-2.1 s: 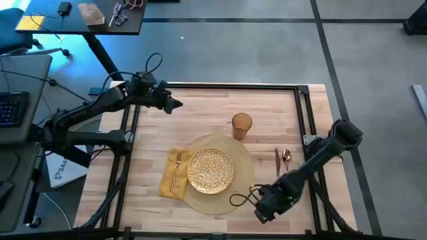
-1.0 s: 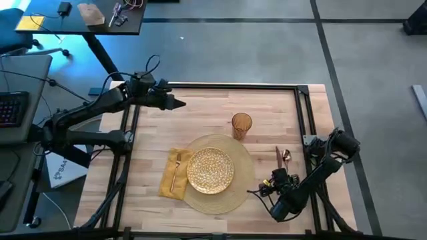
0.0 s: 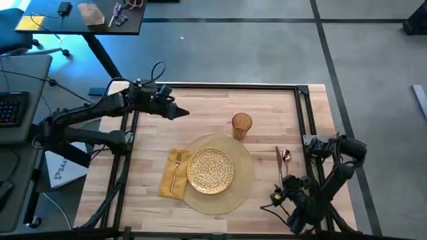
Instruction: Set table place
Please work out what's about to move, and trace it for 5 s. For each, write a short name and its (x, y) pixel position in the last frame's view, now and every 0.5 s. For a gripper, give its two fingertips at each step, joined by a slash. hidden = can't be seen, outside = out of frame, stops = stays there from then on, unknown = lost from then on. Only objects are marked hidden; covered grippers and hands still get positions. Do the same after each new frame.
copper table knife: (280, 169) (275, 169) (269, 170) (268, 171) (267, 171) (265, 171) (263, 172) (262, 173) (265, 176) (264, 178) (258, 178)
right gripper: (280, 185)/(284, 184) (276, 179)/(280, 177) (272, 178)/(275, 176) (269, 179)/(273, 178) (268, 179)/(272, 177) (266, 178)/(270, 176) (264, 177)/(268, 175) (264, 178)/(268, 175) (267, 183)/(271, 181) (266, 185)/(270, 182) (262, 185)/(264, 183)

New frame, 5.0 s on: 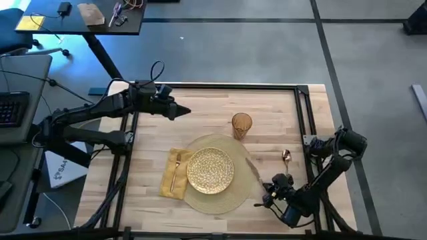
copper table knife: (258, 178) (258, 178) (258, 178) (257, 184) (250, 182) (246, 178) (236, 169) stops
right gripper: (262, 185)/(264, 183) (261, 184)/(265, 181) (262, 198)/(266, 188) (260, 193)/(263, 187) (256, 193)/(258, 189) (250, 188)/(253, 186) (240, 179)/(242, 176) (236, 179)/(239, 177) (233, 179)/(237, 177) (233, 178)/(239, 176) (267, 170)/(275, 167)

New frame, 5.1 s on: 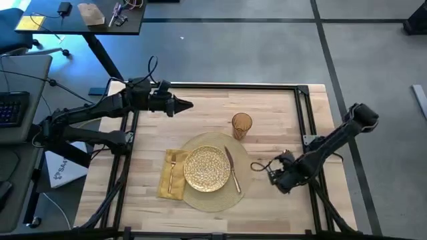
copper spoon: (288, 171) (288, 171) (273, 175) (258, 179) (249, 176) (242, 169) (239, 164) stops
left gripper: (193, 106)/(193, 104) (193, 105)/(193, 103) (190, 103)/(189, 100) (186, 100)/(186, 97) (184, 100)/(184, 97) (184, 102)/(184, 99) (183, 103)/(183, 100) (183, 104)/(183, 101) (183, 106)/(183, 102) (182, 105)/(183, 101) (183, 102)/(183, 98)
right gripper: (276, 168)/(284, 165) (284, 163)/(290, 163) (270, 166)/(275, 165) (256, 168)/(260, 168) (247, 166)/(250, 166) (240, 159)/(243, 159) (236, 155)/(239, 155) (235, 156)/(239, 156) (234, 157)/(239, 157) (245, 152)/(250, 150) (270, 138)/(271, 134)

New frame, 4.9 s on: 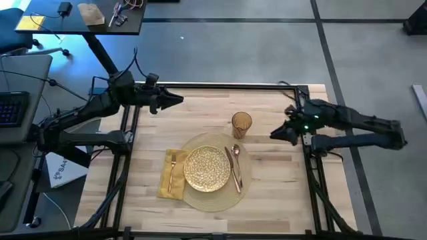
left gripper: (183, 101)/(183, 97) (183, 104)/(183, 100) (183, 105)/(183, 103) (183, 104)/(183, 101) (183, 98)/(182, 94) (183, 97)/(182, 93) (168, 108)/(166, 103) (160, 117)/(158, 111) (166, 122)/(165, 117) (169, 127)/(168, 122) (169, 127)/(168, 122)

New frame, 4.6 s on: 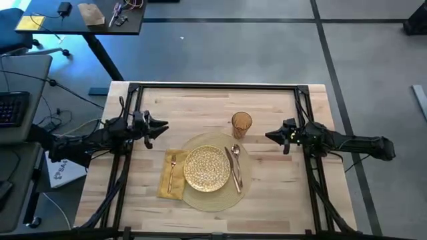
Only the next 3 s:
right gripper: (265, 135)/(265, 134) (265, 134)/(265, 133) (266, 136)/(266, 135) (267, 141)/(267, 139) (269, 145)/(269, 144) stops

